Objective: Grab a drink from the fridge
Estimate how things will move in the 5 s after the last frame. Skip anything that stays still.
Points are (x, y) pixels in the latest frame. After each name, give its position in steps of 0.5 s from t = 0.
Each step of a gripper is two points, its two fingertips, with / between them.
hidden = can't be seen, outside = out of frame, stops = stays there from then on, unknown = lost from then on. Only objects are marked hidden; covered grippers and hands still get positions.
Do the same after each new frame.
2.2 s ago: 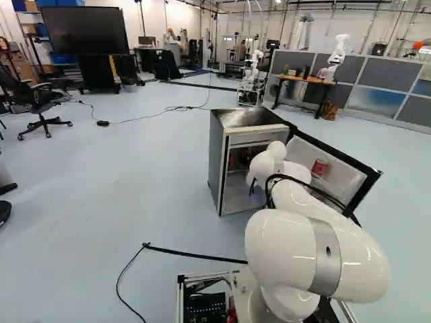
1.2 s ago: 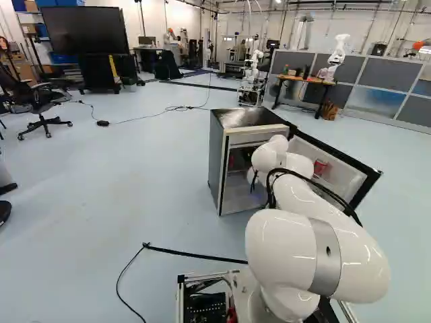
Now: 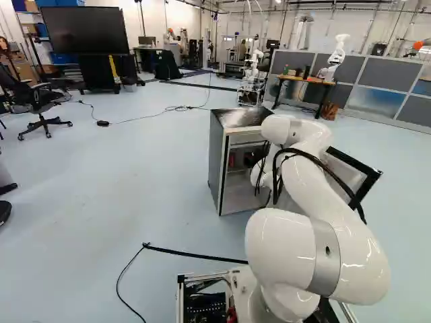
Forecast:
red soda can: (247, 160) (247, 161) (248, 162) (248, 163) (248, 164) (249, 164) (251, 159) (252, 155) (253, 150) (254, 144) (255, 138)
robot gripper: (243, 160)/(253, 159) (243, 161)/(254, 159) (243, 161)/(254, 159) (243, 162)/(254, 160) (243, 163)/(255, 161) (243, 163)/(256, 161) (245, 158)/(258, 156) (246, 153)/(259, 151) (247, 148)/(260, 146) (248, 142)/(262, 141) (249, 136)/(263, 134)

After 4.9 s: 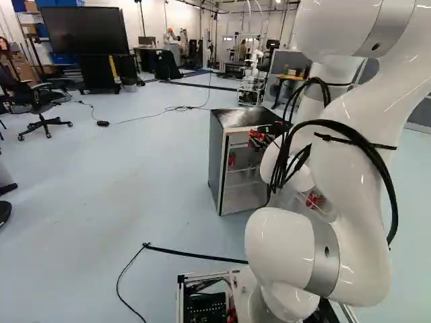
red soda can: (255, 139) (256, 132) (255, 126) (255, 126) (255, 125) (254, 124) (254, 123) (254, 121) (254, 119) (255, 118) (257, 117)
robot gripper: (249, 137)/(263, 136) (250, 130)/(263, 129) (250, 124)/(263, 123) (249, 124)/(262, 123) (249, 123)/(262, 122) (249, 121)/(261, 121) (249, 120)/(261, 120) (249, 118)/(261, 118) (249, 116)/(261, 116) (250, 115)/(262, 115) (252, 114)/(263, 114)

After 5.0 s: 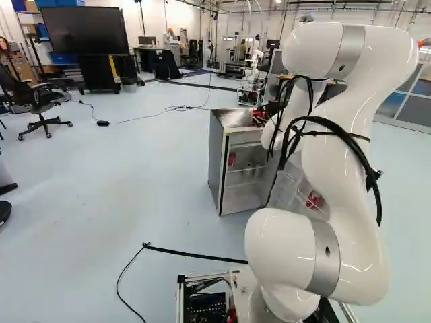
robot gripper: (252, 114)/(263, 114) (251, 114)/(270, 114) (252, 113)/(275, 113) (256, 111)/(284, 111) (276, 105)/(303, 106) (296, 101)/(322, 102) (315, 101)/(341, 104) (329, 103)/(355, 107) (338, 108)/(365, 113) (341, 114)/(368, 120) (341, 120)/(369, 127)

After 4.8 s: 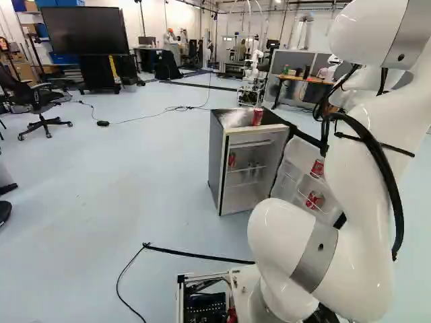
mini fridge door: (317, 184) (317, 184) (317, 184) (317, 184) (317, 184) (317, 184) (317, 184) (317, 184) (316, 185) (312, 186) (306, 188)
robot gripper: (342, 118)/(369, 124) (341, 123)/(369, 130) (339, 129)/(368, 136) (335, 135)/(365, 142) (332, 138)/(362, 146) (329, 141)/(360, 150) (330, 147)/(359, 156) (330, 149)/(359, 159) (333, 154)/(362, 164) (334, 159)/(363, 168) (331, 164)/(361, 173)

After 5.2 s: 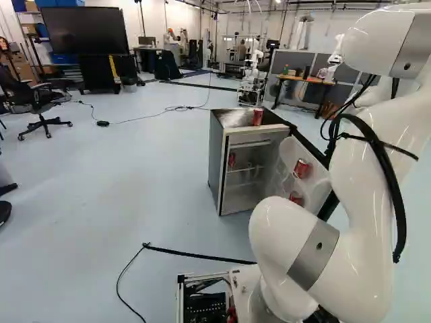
mini fridge door: (304, 188) (298, 189) (293, 189) (288, 189) (283, 189) (279, 189) (273, 188) (267, 187) (262, 186) (259, 184) (257, 182)
black strap: (226, 259) (226, 259) (222, 259) (217, 256) (214, 254) (211, 253) (207, 253) (204, 253) (202, 253) stops
robot gripper: (329, 166)/(359, 174) (324, 169)/(354, 178) (318, 172)/(349, 180) (312, 174)/(344, 183) (305, 175)/(338, 185) (298, 177)/(331, 187) (287, 177)/(320, 187) (274, 172)/(307, 183) (261, 164)/(293, 177) (250, 160)/(281, 172) (243, 158)/(273, 168)

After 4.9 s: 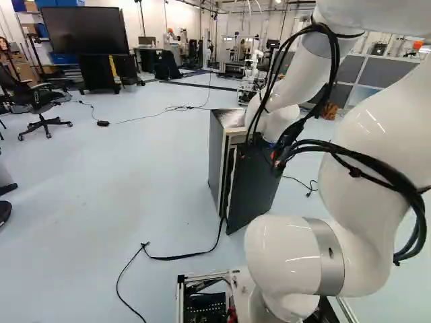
robot gripper: (243, 157)/(274, 168) (241, 160)/(271, 167) (239, 160)/(267, 168) (239, 158)/(266, 167) (238, 156)/(265, 166) (238, 155)/(264, 165) stops

